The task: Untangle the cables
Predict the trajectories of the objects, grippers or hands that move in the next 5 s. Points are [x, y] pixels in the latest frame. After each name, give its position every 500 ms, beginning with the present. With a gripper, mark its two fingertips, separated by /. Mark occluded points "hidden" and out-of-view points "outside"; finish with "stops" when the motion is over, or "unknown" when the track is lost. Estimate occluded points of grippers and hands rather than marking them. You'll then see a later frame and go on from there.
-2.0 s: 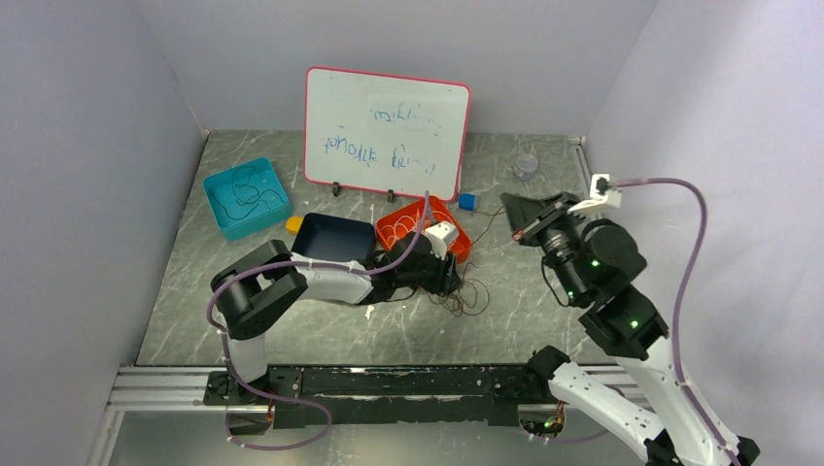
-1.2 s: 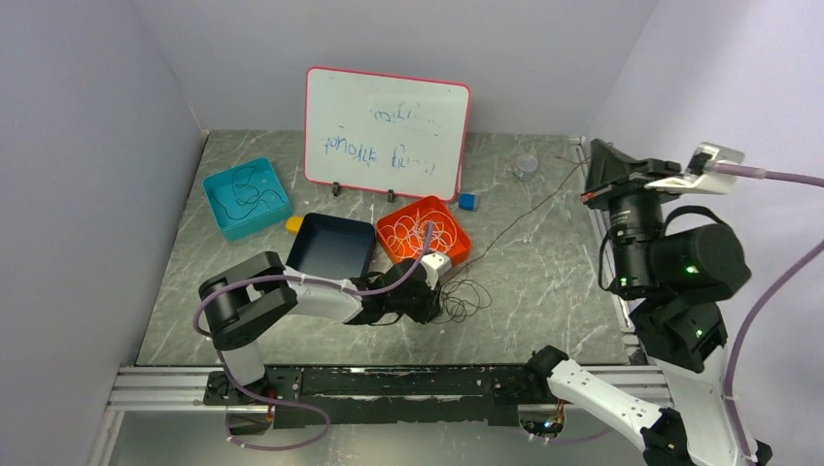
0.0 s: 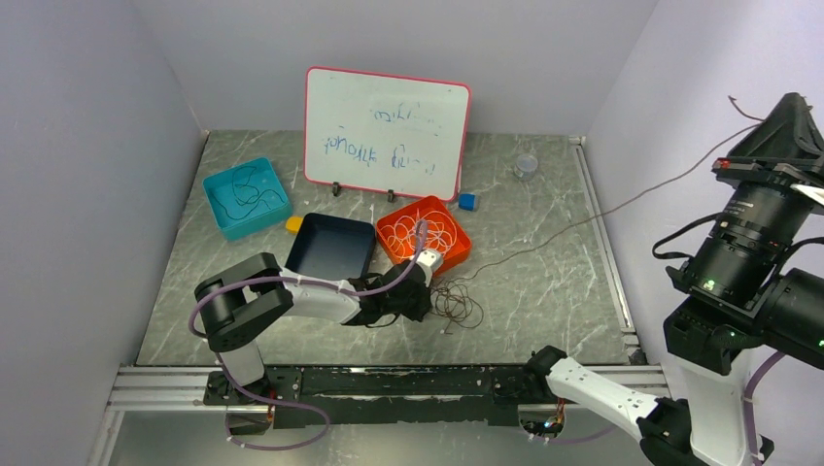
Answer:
thin brown cable: [595, 214] [784, 197] [633, 187] [602, 173] [526, 149] [503, 186] [463, 192] [412, 187] [353, 207] [343, 219] [334, 230]
robot's left gripper: [431, 307]/[431, 307] [427, 296]/[427, 296] [413, 284]/[430, 293] [412, 253]/[437, 275] [439, 188]/[464, 224] [470, 165]/[482, 185] [474, 172]/[474, 172] [393, 147]/[394, 147] [340, 185]/[340, 185] [325, 186]/[325, 186] [316, 198]/[316, 198]
robot's right gripper: [797, 91]/[797, 91] outside [762, 99]/[762, 99] [628, 92]/[628, 92] [547, 97]/[547, 97] [498, 105]/[498, 105] [503, 109]/[503, 109] [466, 165]/[494, 159] [448, 203]/[482, 198] [442, 209]/[477, 203] [440, 210]/[475, 205]

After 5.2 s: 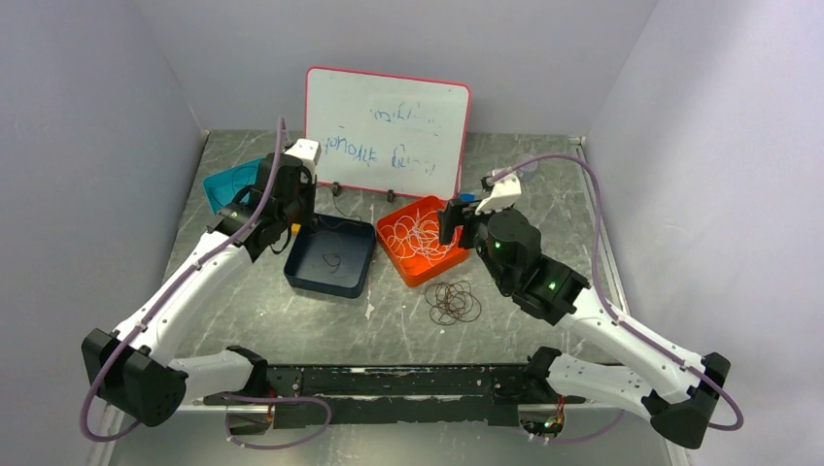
thin brown cable: [330, 236] [326, 244] [323, 250] stops
robot's left gripper: [310, 203]/[310, 203] [312, 226]/[313, 226] [312, 229]/[312, 229] [328, 242]/[328, 242] [326, 244]/[328, 245] [316, 221]/[330, 222] [314, 206]/[328, 208] [349, 236]/[361, 239] [375, 252]/[384, 255] [376, 248]/[385, 250] [379, 243]/[392, 247]
robot's right gripper: [439, 210]/[474, 205] [435, 214]/[468, 208] [432, 214]/[466, 209] [432, 214]/[466, 209] [430, 215]/[464, 210] [429, 217]/[463, 211] [435, 238]/[468, 236] [454, 277]/[480, 279] [463, 288]/[481, 290] [467, 296]/[476, 297] [467, 271]/[467, 271]

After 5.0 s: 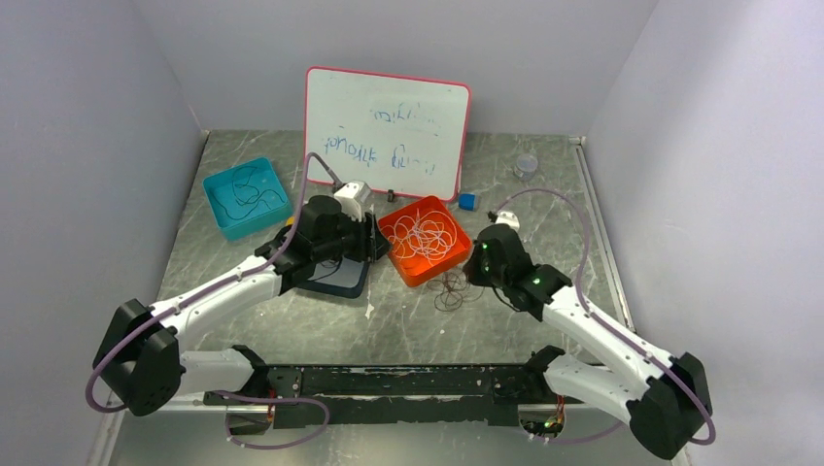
thin brown cable: [451, 287] [445, 275] [446, 258] [455, 239] [446, 230] [406, 234] [366, 238] [346, 241] [343, 245] [340, 248] [338, 259]
thin dark brown cable: [451, 293] [443, 299] [439, 308] stops
robot's left gripper: [380, 243]/[393, 246] [412, 233]/[428, 240] [432, 242]/[446, 253] [437, 249]/[444, 254] [423, 265]/[430, 269] [400, 266]/[406, 269] [322, 256]/[322, 256] [299, 258]/[306, 257] [291, 256]/[306, 253] [295, 255]/[319, 252] [297, 253]/[321, 250]
robot's right gripper: [466, 268]/[466, 268] [458, 238]/[458, 238] [466, 229]/[466, 229] [474, 220]/[474, 220] [487, 207]/[487, 207] [432, 217]/[432, 217] [369, 224]/[369, 224] [334, 231]/[334, 231] [336, 243]/[340, 241] [343, 220]/[355, 214] [332, 240]/[340, 234]

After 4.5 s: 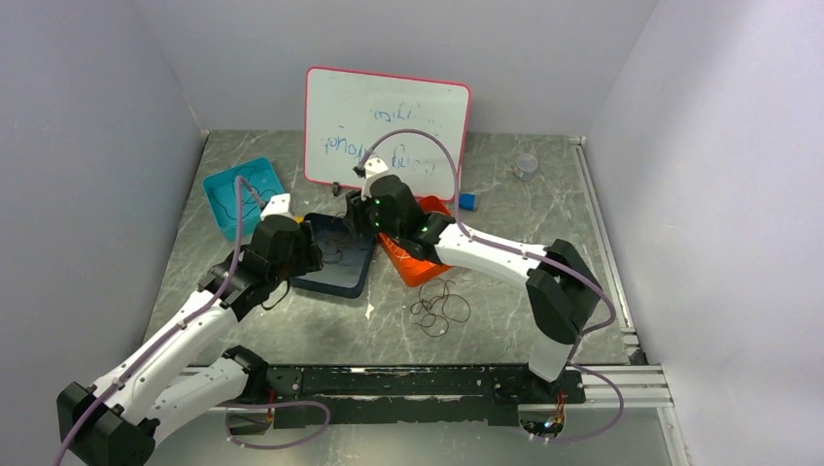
thin brown cable: [340, 248] [337, 260] [335, 266] [335, 266] hidden hidden hidden hidden hidden hidden hidden
robot's left gripper: [296, 255]/[320, 251] [297, 253]/[321, 249] [298, 256]/[322, 253] [306, 257]/[341, 255] [374, 274]/[402, 284] [379, 270]/[407, 280] [376, 268]/[404, 277] stops
robot's right gripper: [344, 220]/[357, 214] [330, 242]/[340, 235] [331, 256]/[351, 241] [394, 244]/[413, 238] [443, 277]/[455, 278] [433, 290]/[447, 295] [427, 293]/[438, 298] [426, 293]/[431, 296] [437, 287]/[437, 287] stops

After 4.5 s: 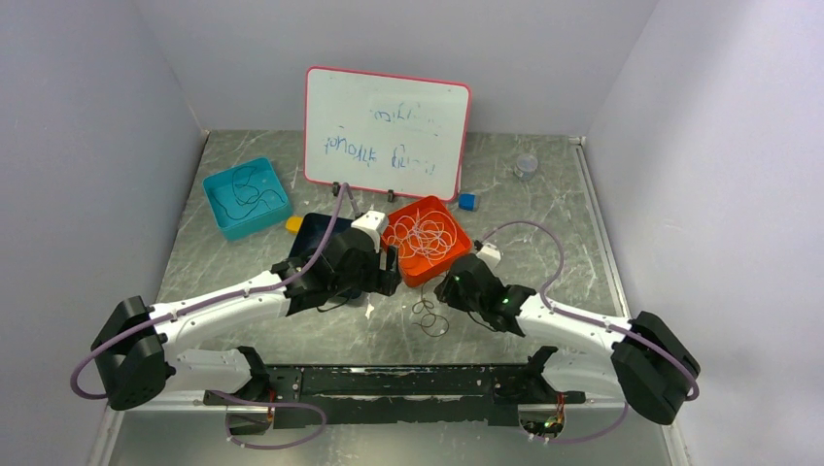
thin dark brown cable: [433, 306] [436, 302] [439, 297] [443, 292] [450, 277] [457, 261] [463, 245] [466, 240] [468, 236] [470, 243] [471, 224]
robot's left gripper: [373, 269]/[401, 277] [372, 268]/[400, 277] [381, 265]/[413, 277] [403, 272]/[431, 285] [420, 270]/[447, 283] [436, 249]/[462, 264] [441, 244]/[467, 259] [399, 270]/[424, 287] [402, 265]/[427, 282] [410, 252]/[436, 269] [410, 238]/[438, 255]
robot's right gripper: [437, 289]/[447, 293] [439, 291]/[441, 292] [443, 274]/[443, 274] [452, 261]/[452, 261] [456, 254]/[456, 254] [464, 238]/[464, 238] [481, 227]/[481, 227] [485, 227]/[485, 227] [478, 228]/[478, 228] [474, 227]/[474, 227] [475, 219]/[475, 219]

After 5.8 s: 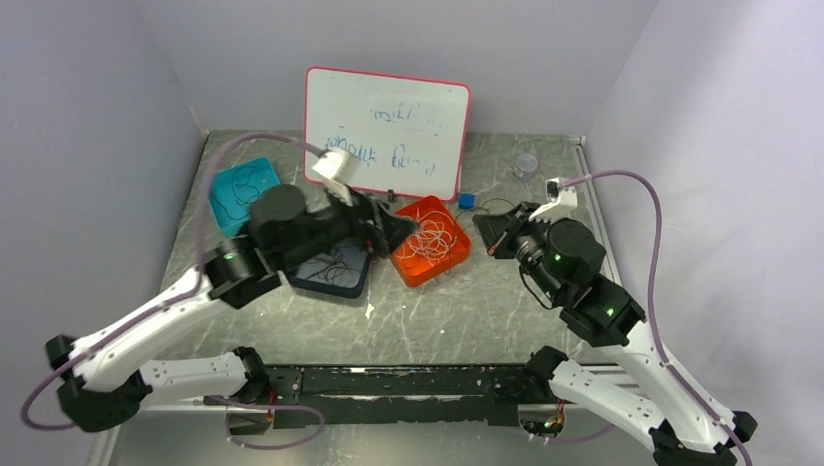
thin dark brown cable: [469, 223] [472, 215] [465, 211] [419, 212] [374, 256] [371, 265] [380, 304] [373, 219] [351, 169] [335, 167] [352, 165]
robot's left gripper: [390, 205]/[418, 222] [324, 136]/[353, 147] [325, 141]/[355, 151] [310, 182]/[341, 192] [299, 198]/[329, 209] [299, 203]/[329, 213] [286, 194]/[319, 200] [274, 193]/[303, 197] [282, 195]/[299, 199] [286, 200]/[318, 213] [332, 184]/[360, 202]
robot's right gripper: [477, 215]/[477, 215] [471, 212]/[471, 212] [461, 211]/[461, 211] [417, 215]/[417, 215] [386, 233]/[386, 233] [384, 257]/[384, 257] [419, 282]/[419, 282] [386, 217]/[386, 217] [351, 166]/[351, 166] [339, 159]/[339, 159] [353, 152]/[353, 152]

